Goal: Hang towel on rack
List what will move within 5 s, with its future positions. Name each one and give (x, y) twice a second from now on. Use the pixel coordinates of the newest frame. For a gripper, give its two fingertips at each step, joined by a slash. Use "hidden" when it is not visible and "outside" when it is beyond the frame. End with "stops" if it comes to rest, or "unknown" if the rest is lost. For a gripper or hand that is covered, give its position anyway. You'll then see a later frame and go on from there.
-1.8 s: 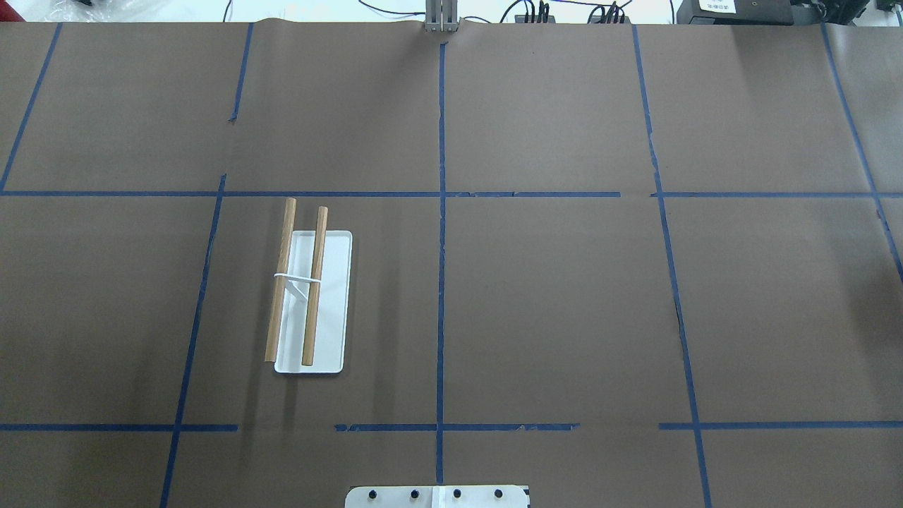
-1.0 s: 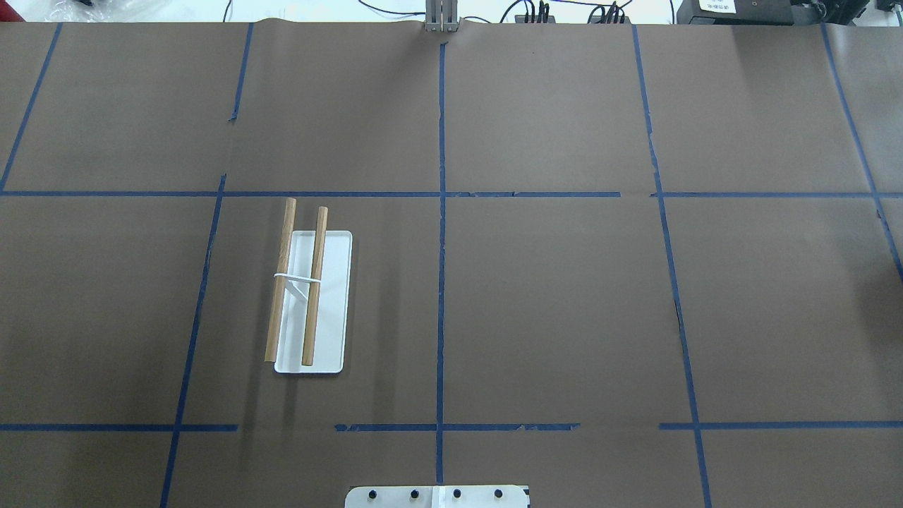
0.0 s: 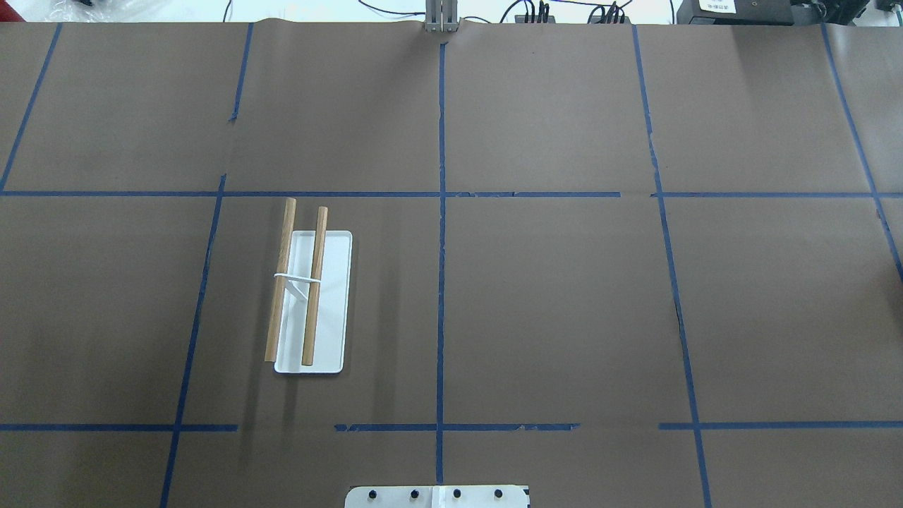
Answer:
purple towel: hidden hidden (895, 252) (878, 145) (778, 47) (621, 36) (522, 66) (470, 83) (420, 103) (412, 110) (405, 117)
robot's left gripper: outside outside outside outside outside outside outside (188, 16)/outside (300, 47)/outside (349, 62)/outside (368, 66)/(406, 8)
robot's right gripper: outside outside outside outside outside outside (527, 20)/(530, 19) (472, 51)/(476, 50) (422, 74)/(426, 73) (408, 88)/(412, 87) (405, 91)/(409, 90)

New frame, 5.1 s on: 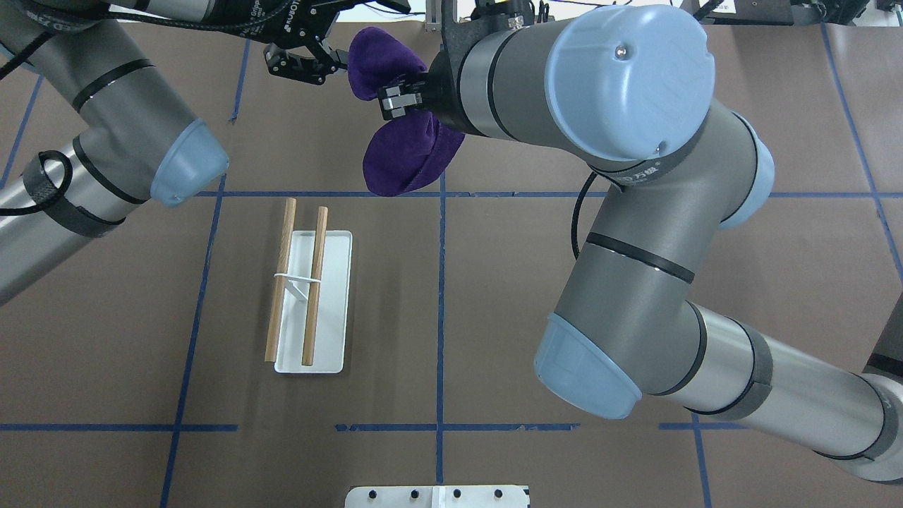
purple towel: (405, 117) (405, 117) (405, 120) (405, 120) (411, 135) (366, 115) (393, 122) (389, 122) (375, 155) (368, 200) (360, 245)
robot's left gripper: (370, 66)/(406, 10) (377, 63)/(406, 20) (394, 44)/(395, 42) (393, 44)/(394, 43) (391, 44)/(392, 43) (390, 44)/(391, 42) (390, 43)/(391, 41) (387, 45)/(388, 43) (381, 72)/(382, 70) (407, 155)/(408, 154) (370, 199)/(372, 198)
robot's right gripper: (405, 91)/(408, 90) (404, 91)/(408, 90) (404, 91)/(408, 89) (404, 91)/(408, 90) (391, 98)/(419, 91) (376, 108)/(447, 88) (443, 145)/(514, 121) (515, 186)/(582, 160) (618, 160)/(688, 140) (724, 163)/(799, 134) (843, 176)/outside

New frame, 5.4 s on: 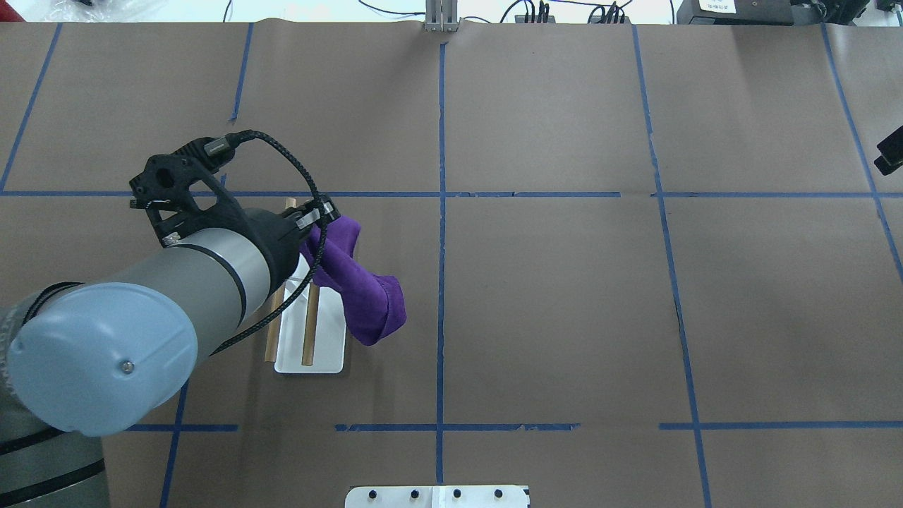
purple towel: (354, 279) (317, 272) (283, 266) (301, 271) stops
robot's left gripper: (313, 210)/(314, 209) (232, 224)/(234, 223) (190, 228)/(192, 228) (179, 239)/(205, 231) (151, 236)/(219, 229) (100, 181)/(173, 193) (12, 106)/(85, 137) outside outside outside outside
robot's right gripper: (883, 171)/outside (895, 168)/outside (902, 164)/outside (902, 163)/outside outside outside outside outside outside outside outside

